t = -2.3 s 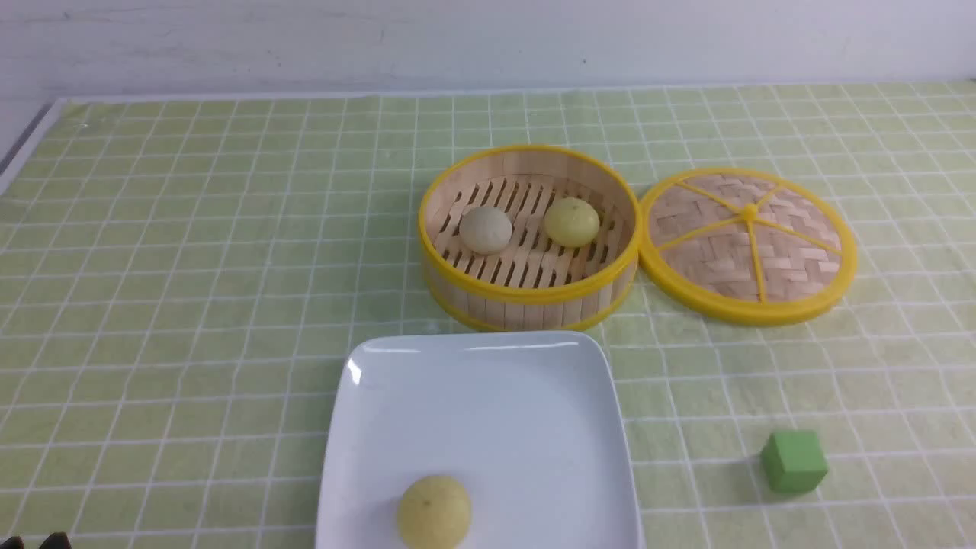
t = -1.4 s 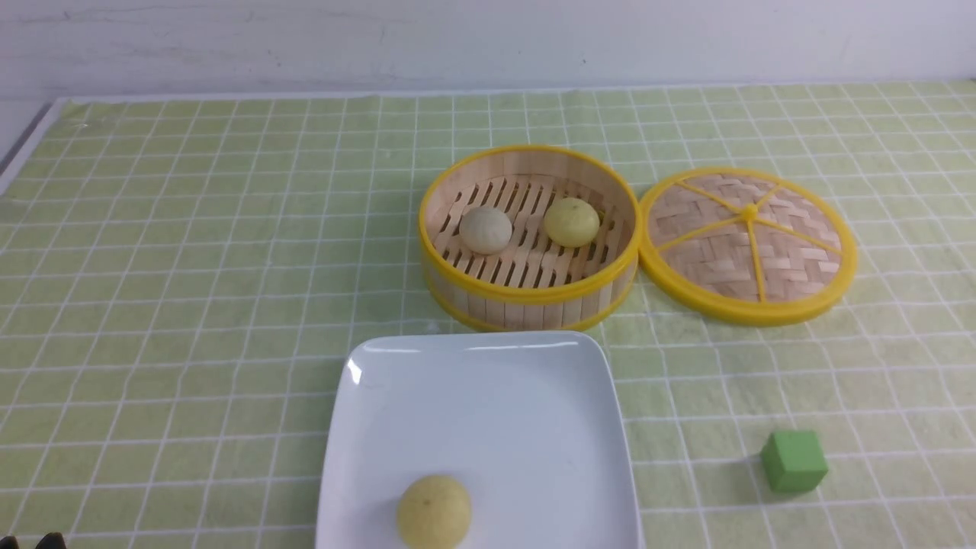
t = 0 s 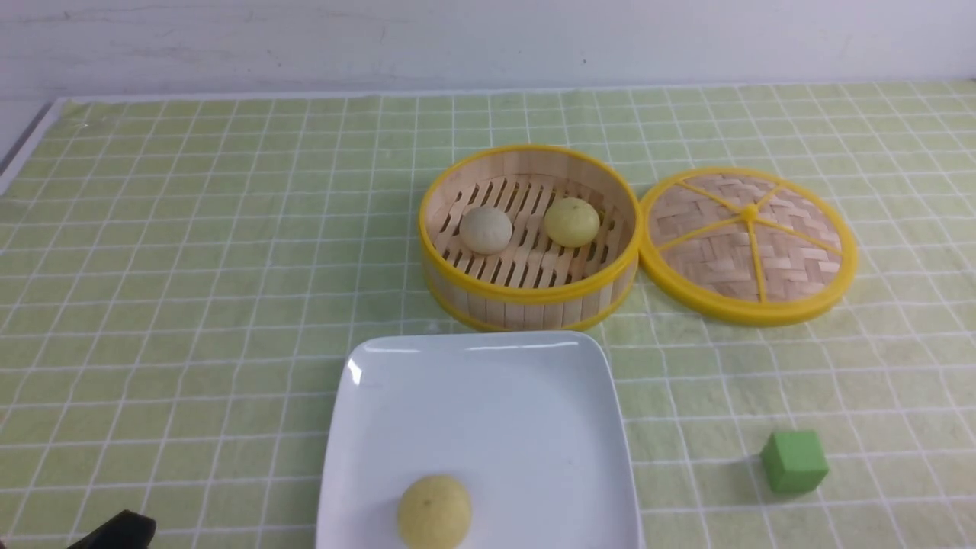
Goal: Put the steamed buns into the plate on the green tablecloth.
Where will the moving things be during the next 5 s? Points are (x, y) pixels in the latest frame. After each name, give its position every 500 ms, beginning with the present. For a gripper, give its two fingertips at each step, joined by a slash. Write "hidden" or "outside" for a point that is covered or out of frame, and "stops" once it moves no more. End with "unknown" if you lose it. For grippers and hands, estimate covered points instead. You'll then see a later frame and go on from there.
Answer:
yellow steamed bun: (570, 221) (570, 221) (570, 221) (570, 221) (572, 223) (560, 240) (538, 450) stops
robot's left gripper: outside/(134, 526) (101, 478)/(101, 478) outside outside/(196, 547) (191, 547)/(199, 545) (189, 547)/(200, 544) outside/(193, 547) (183, 539)/(201, 533) (216, 421)/(232, 414) (390, 278)/(390, 278) (450, 187)/(487, 181)
robot's right gripper: outside outside (713, 389)/(714, 389) (572, 211)/(588, 207) (553, 212)/(581, 206) (567, 165)/(569, 164) (520, 442)/(545, 429) (498, 321)/(529, 299) (810, 438)/(810, 438) (821, 510)/(821, 509) (811, 493)/(812, 492)

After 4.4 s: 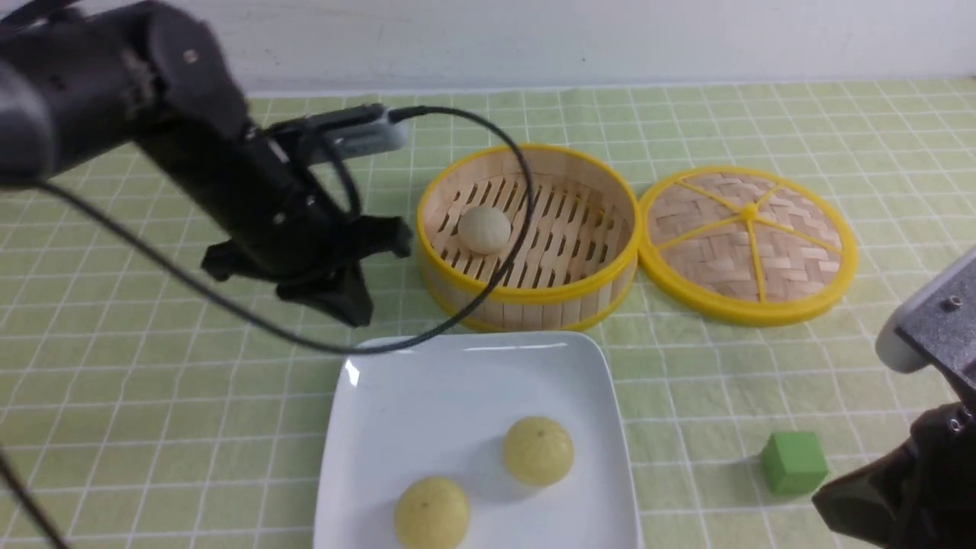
white steamed bun: (485, 229) (485, 229) (485, 229) (464, 275) (437, 368) (434, 433) stops
robot's left gripper: (356, 322)/(356, 322) (440, 189)/(474, 184) (468, 221)/(497, 217) (478, 110)/(481, 110) (446, 372)/(450, 373) (419, 397)/(465, 403) (414, 346)/(460, 354) (435, 350)/(435, 350) (434, 351)/(434, 351) (434, 348)/(436, 348) (419, 313)/(421, 313)
robot's right gripper: (821, 507)/(822, 507) (816, 494)/(817, 493) (795, 495)/(797, 493) (799, 490)/(801, 487) (795, 475)/(799, 471) outside (972, 498)/outside (939, 493)/(944, 487) (938, 494)/(945, 485) (945, 498)/(953, 488) outside

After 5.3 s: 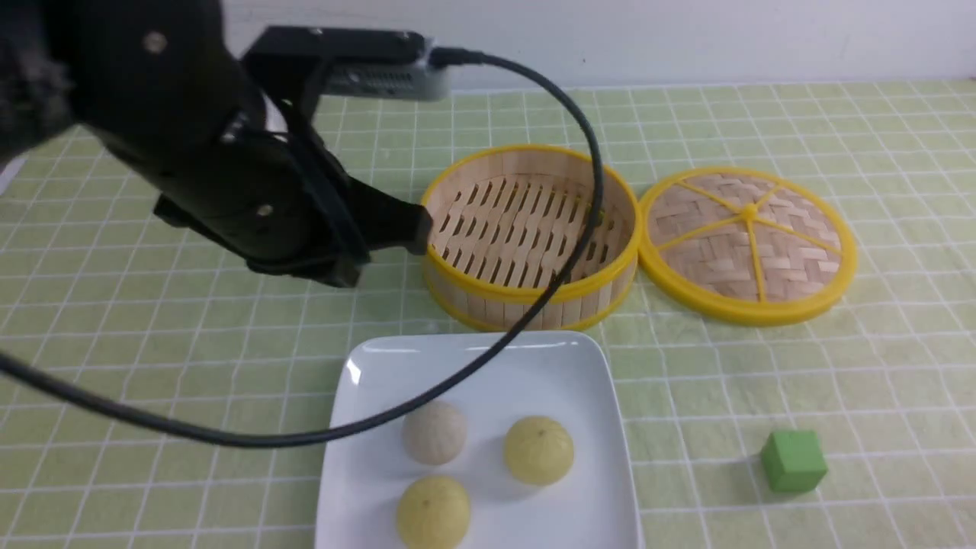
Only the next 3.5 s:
robot's left gripper: (350, 271)/(353, 272) (197, 226)/(201, 226) (158, 266)/(162, 266) (129, 337)/(133, 338) (189, 416)/(194, 418) (73, 494)/(80, 494) outside outside

